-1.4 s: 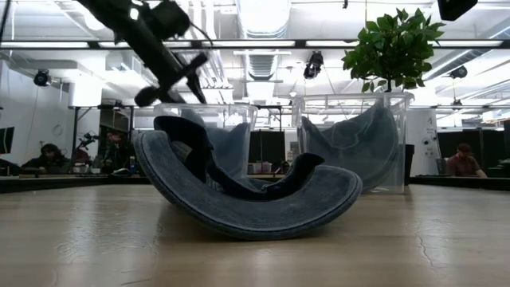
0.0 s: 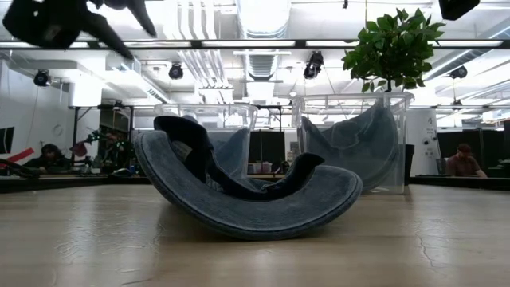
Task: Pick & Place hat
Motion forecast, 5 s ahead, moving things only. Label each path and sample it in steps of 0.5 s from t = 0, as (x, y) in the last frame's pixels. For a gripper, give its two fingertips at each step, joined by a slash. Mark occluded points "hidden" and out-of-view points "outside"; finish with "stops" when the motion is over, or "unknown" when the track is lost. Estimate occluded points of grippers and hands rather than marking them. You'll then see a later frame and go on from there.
robot's left gripper: (129, 54)/(148, 36) (119, 103)/(141, 88) (107, 101)/(131, 84) (136, 82)/(161, 61) (146, 125)/(174, 107) (146, 174)/(177, 158) (155, 188)/(159, 186) (158, 17)/(158, 16) outside outside outside

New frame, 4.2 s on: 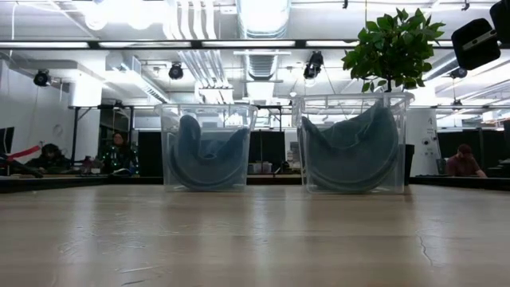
blue denim visor hat: hidden hidden hidden hidden (252, 3) (243, 30) (229, 75) (215, 120) (216, 125) (217, 128) (216, 120)
robot's left gripper: outside outside outside outside outside (206, 20)/(206, 19) (194, 73)/(195, 73) (189, 110)/(189, 109) (189, 113)/(192, 111) (189, 117)/(192, 115) (187, 114)/(199, 106)

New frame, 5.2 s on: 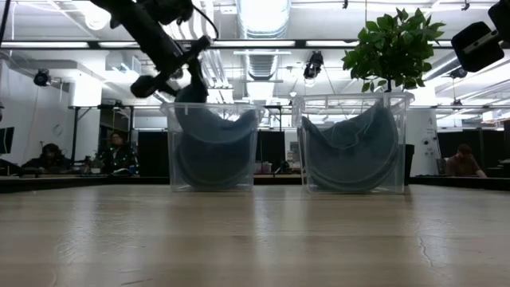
blue denim visor hat: (215, 117) (214, 120) (214, 124) (213, 133) (212, 139) stops
robot's left gripper: (191, 101)/(204, 92) (190, 81)/(201, 71) (207, 60)/(216, 49) (195, 113)/(208, 109) (210, 108)/(221, 103) (187, 38)/(195, 27) (156, 45)/(159, 31) (139, 52)/(129, 32) (127, 79)/(118, 62) (129, 82)/(121, 67) (129, 86)/(121, 70)

